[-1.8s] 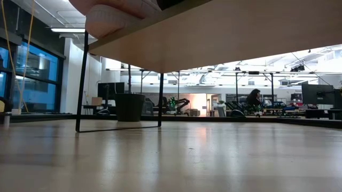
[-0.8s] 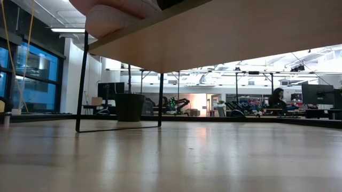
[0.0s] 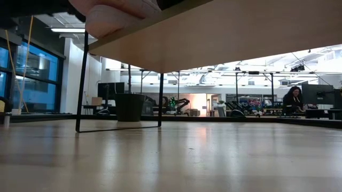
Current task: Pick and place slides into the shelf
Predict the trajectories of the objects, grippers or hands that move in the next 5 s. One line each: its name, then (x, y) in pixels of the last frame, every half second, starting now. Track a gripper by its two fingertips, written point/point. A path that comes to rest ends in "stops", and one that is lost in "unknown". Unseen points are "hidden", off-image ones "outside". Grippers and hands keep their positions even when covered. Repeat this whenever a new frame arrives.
left gripper: (98, 16)/(95, 19) (97, 23)/(94, 27) (96, 31)/(94, 34) (93, 40)/(91, 43) (86, 48)/(85, 51) (83, 50)/(82, 53) stops

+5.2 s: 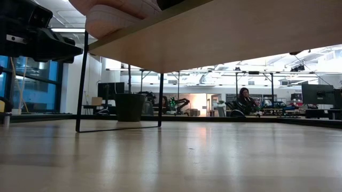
right gripper: (273, 29)/(276, 26) (278, 22)/(281, 19) (283, 22)/(286, 19) (286, 28)/(289, 24) (281, 41)/(284, 37) (280, 42)/(283, 38) (280, 43)/(283, 40) stops

